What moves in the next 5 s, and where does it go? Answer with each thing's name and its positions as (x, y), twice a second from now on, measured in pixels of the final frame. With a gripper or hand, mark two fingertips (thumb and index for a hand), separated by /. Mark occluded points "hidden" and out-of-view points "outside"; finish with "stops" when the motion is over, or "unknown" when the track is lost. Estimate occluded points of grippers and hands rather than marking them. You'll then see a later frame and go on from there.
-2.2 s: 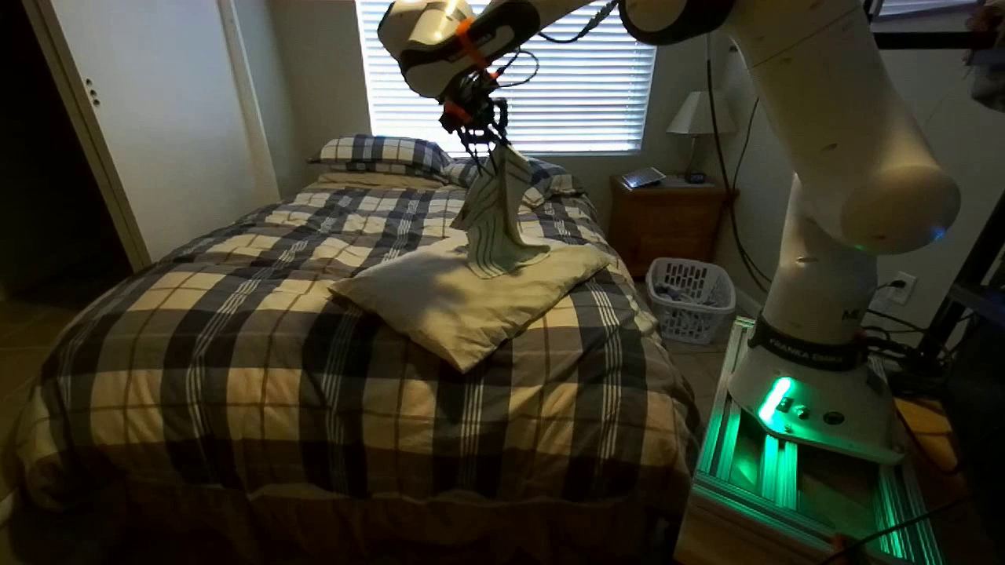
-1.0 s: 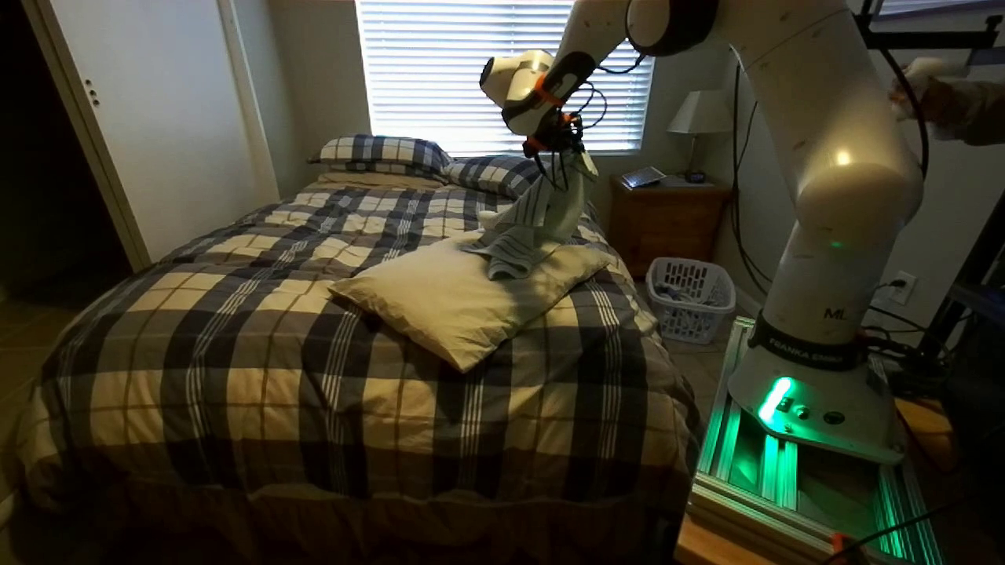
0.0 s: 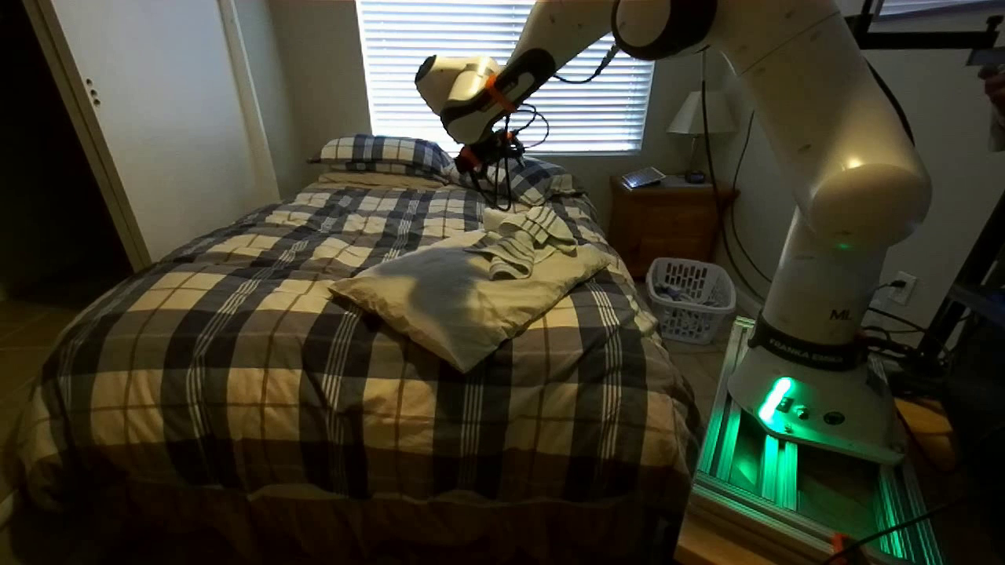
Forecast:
white striped towel: (521, 242) (521, 242) (521, 242) (521, 242) (521, 242) (518, 242) (511, 242) (505, 242) (499, 243) stops
gripper: (522, 165)/(494, 181) (498, 197)/(469, 208) (491, 232)/(462, 243) (489, 243)/(468, 253) (479, 247)/(473, 251) (467, 249)/(466, 249) (439, 240)/(438, 240) (416, 232)/(415, 232) (396, 231)/(395, 231) (399, 231)/(385, 235) (425, 223)/(396, 238)

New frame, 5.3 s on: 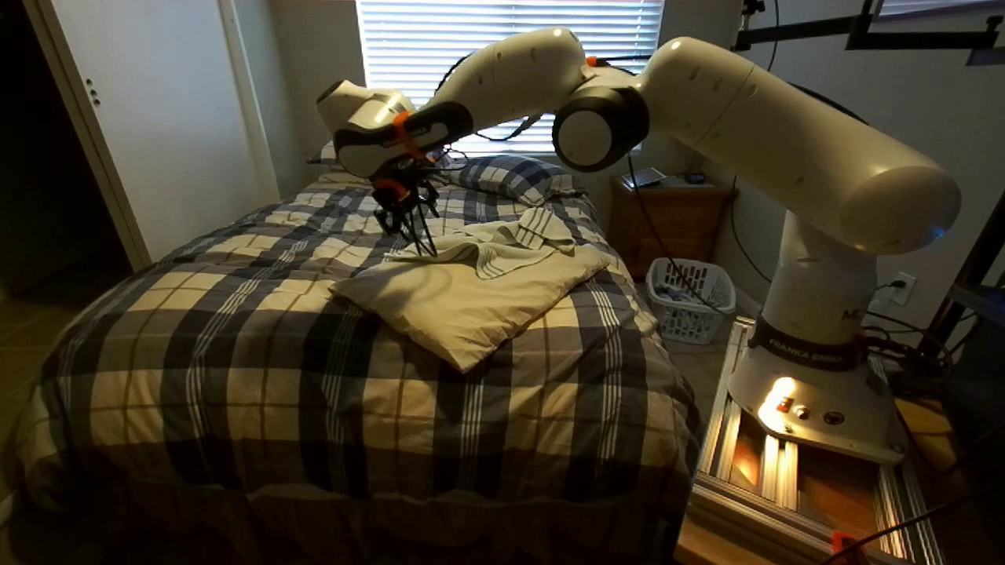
gripper: (437, 215)/(410, 237) (463, 224)/(441, 250) (488, 223)/(470, 253) (500, 227)/(484, 257) (494, 230)/(475, 257) (495, 241)/(485, 254) (483, 256)/(482, 257) (483, 253)/(482, 254) (491, 246)/(490, 247) (482, 267)/(480, 268) (465, 278)/(463, 279)

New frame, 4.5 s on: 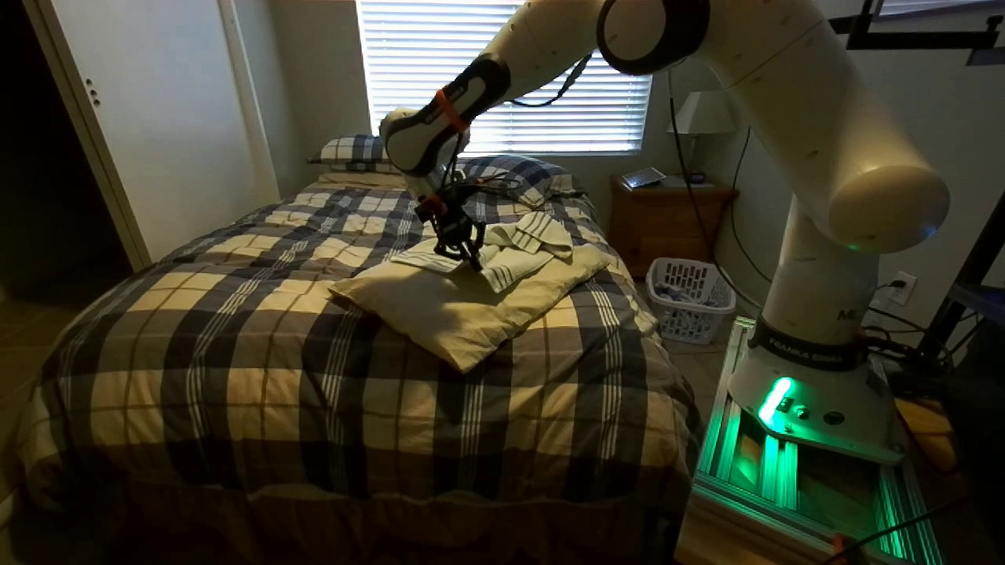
gripper: (481, 268)/(479, 269) (465, 278)/(463, 279) (472, 253)/(455, 262) (507, 198)/(481, 223) (518, 202)/(495, 226) (511, 203)/(489, 228) (510, 213)/(490, 237) (518, 213)/(502, 237) (516, 219)/(507, 233) (507, 224)/(502, 233) (505, 221)/(495, 241)

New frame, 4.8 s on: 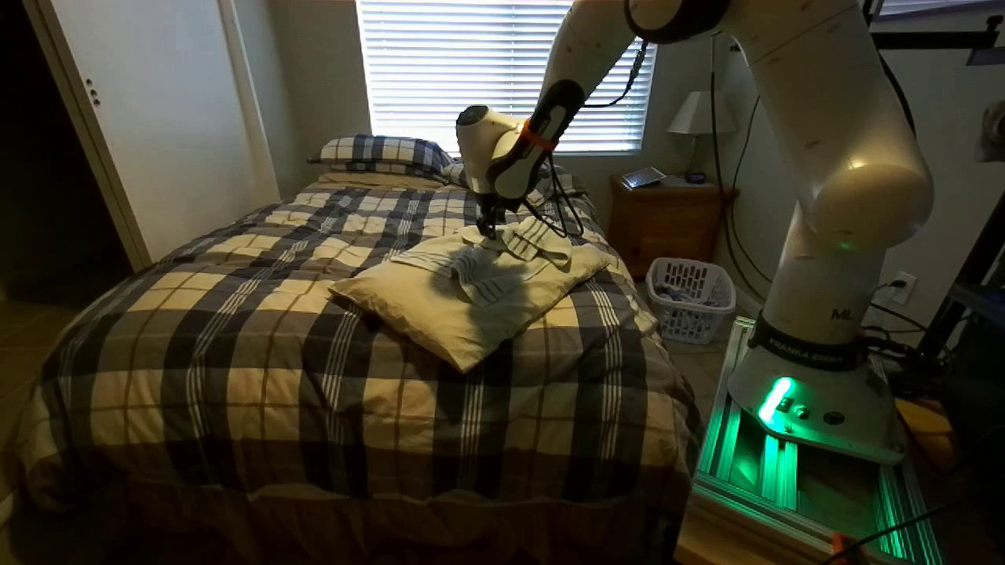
human hand: outside outside outside (980, 108)/(963, 125) (948, 108)/(928, 115) (931, 122)/(917, 136) (931, 104)/(917, 118) (933, 114)/(917, 129) (922, 131)/(909, 148) (922, 142)/(911, 164) (925, 153)/(915, 180)
gripper: (501, 221)/(493, 237) (511, 227)/(502, 244) (511, 235)/(508, 240) (519, 229)/(518, 230) (531, 199)/(531, 199) (553, 175)/(552, 176) (566, 166)/(557, 174) (562, 161)/(543, 179) (580, 184)/(555, 201) (589, 200)/(562, 212) (580, 208)/(552, 218)

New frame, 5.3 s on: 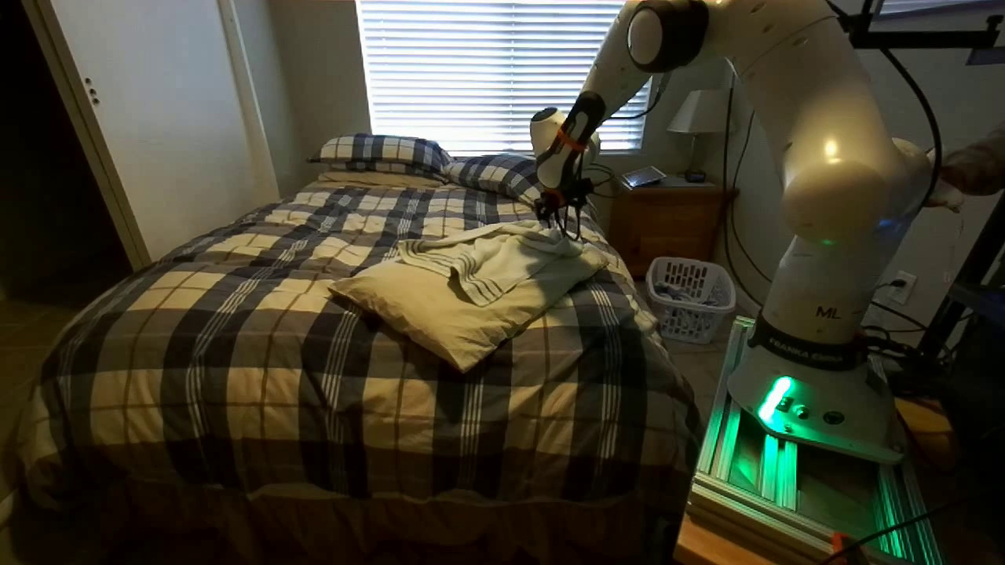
human hand: (927, 159)/(917, 188) (922, 154)/(914, 184) (913, 144)/(904, 168) (911, 140)/(899, 158) (914, 144)/(901, 160) outside outside outside outside outside outside
gripper: (577, 216)/(551, 226) (570, 229)/(554, 234) (570, 232)/(569, 232) (596, 216)/(595, 216) (617, 210)/(617, 210) (599, 195)/(586, 201) (549, 193)/(522, 208) (519, 212)/(492, 230) (489, 213)/(462, 231) (464, 226)/(436, 239) (445, 238)/(416, 249)

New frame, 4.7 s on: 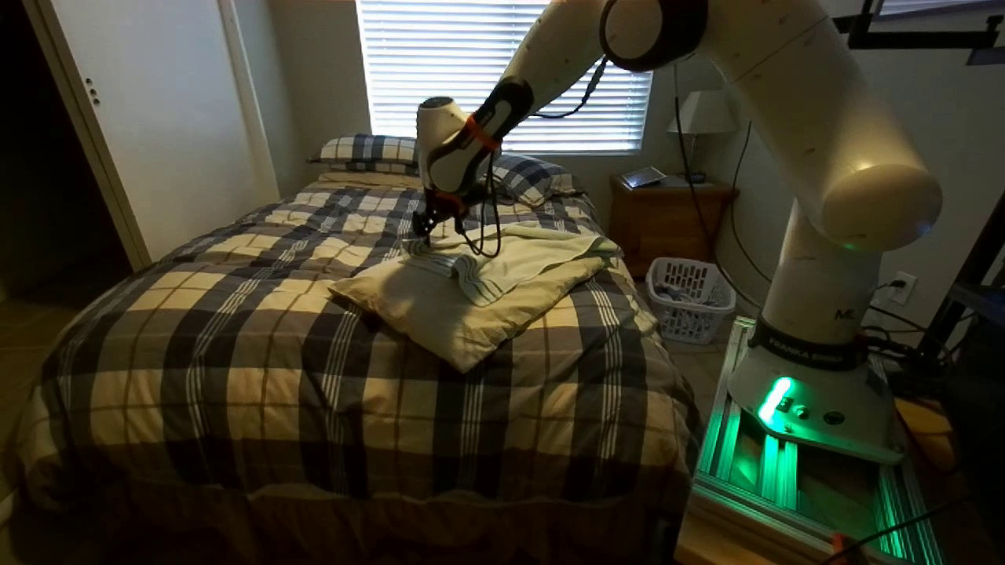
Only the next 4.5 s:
gripper: (457, 231)/(429, 244) (440, 241)/(411, 252) (433, 250)/(404, 262) (425, 256)/(403, 265) (413, 252)/(407, 254) (403, 243)/(401, 244) (385, 239)/(384, 239) (375, 240)/(373, 241) (394, 240)/(377, 248) (415, 242)/(387, 264)

